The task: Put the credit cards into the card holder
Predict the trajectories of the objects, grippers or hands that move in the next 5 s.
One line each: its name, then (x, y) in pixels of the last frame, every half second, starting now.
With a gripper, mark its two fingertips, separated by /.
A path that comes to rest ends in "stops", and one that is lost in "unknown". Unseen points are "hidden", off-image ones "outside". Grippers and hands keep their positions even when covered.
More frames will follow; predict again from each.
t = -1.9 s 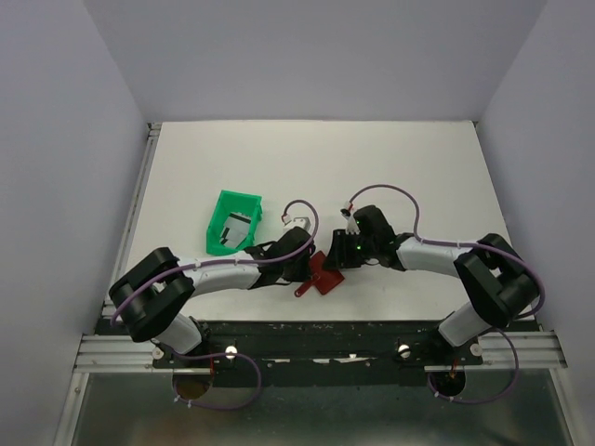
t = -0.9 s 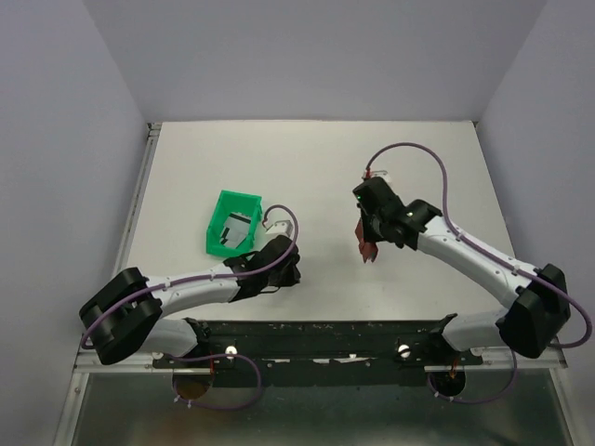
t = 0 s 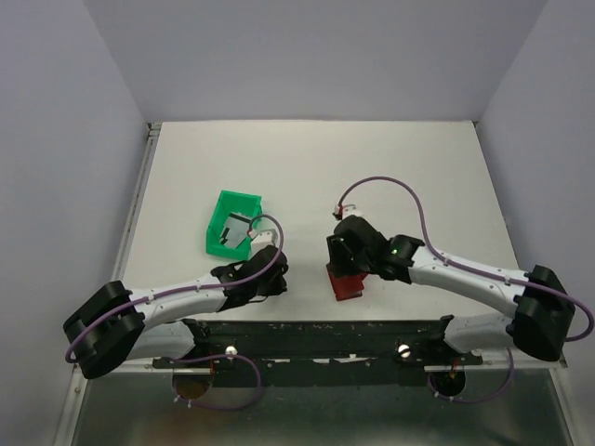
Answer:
robot's left gripper: (286, 282)/(286, 282) (317, 257)/(317, 257) (344, 266)/(344, 266) (344, 277)/(344, 277) stops
robot's right gripper: (330, 267)/(345, 263) (371, 264)/(383, 265) (383, 266)/(384, 266) (366, 269)/(367, 269) (353, 270)/(353, 270) (347, 271)/(347, 271) (360, 267)/(362, 267) (357, 274)/(359, 274) (350, 274)/(352, 275) stops

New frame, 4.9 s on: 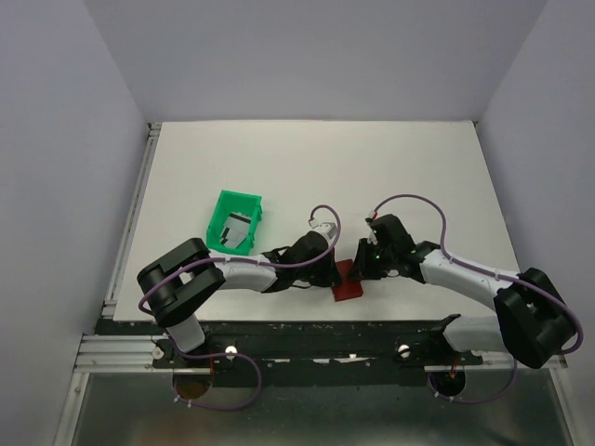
robot's right gripper: (348, 276)/(350, 276) (347, 275)/(349, 275) (347, 275)/(349, 275) (346, 275)/(348, 275) (347, 275)/(348, 275) (347, 276)/(347, 276) (346, 277)/(347, 277) (344, 277)/(344, 277) (345, 276)/(346, 276) (356, 280)/(363, 281) (366, 271)/(366, 271)

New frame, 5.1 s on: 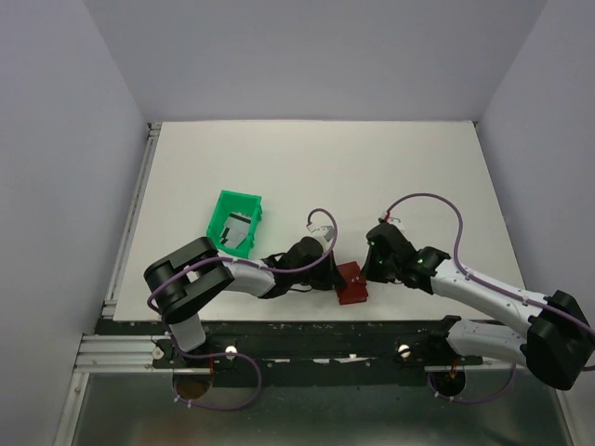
robot's left gripper: (346, 283)/(346, 283) (346, 283)/(346, 283) (346, 283)/(346, 283) (346, 283)/(346, 283) (346, 283)/(346, 283) (346, 283)/(346, 283) (346, 283)/(346, 283) (346, 283)/(346, 283) (346, 282)/(346, 282) (346, 282)/(346, 282) (329, 253)/(329, 253)
robot's right gripper: (363, 272)/(363, 272) (357, 277)/(357, 277) (359, 270)/(359, 270) (360, 272)/(360, 272) (357, 277)/(357, 277) (355, 277)/(355, 277) (354, 278)/(354, 278) (353, 276)/(354, 276) (354, 276)/(354, 276) (363, 259)/(363, 259) (376, 259)/(385, 261)

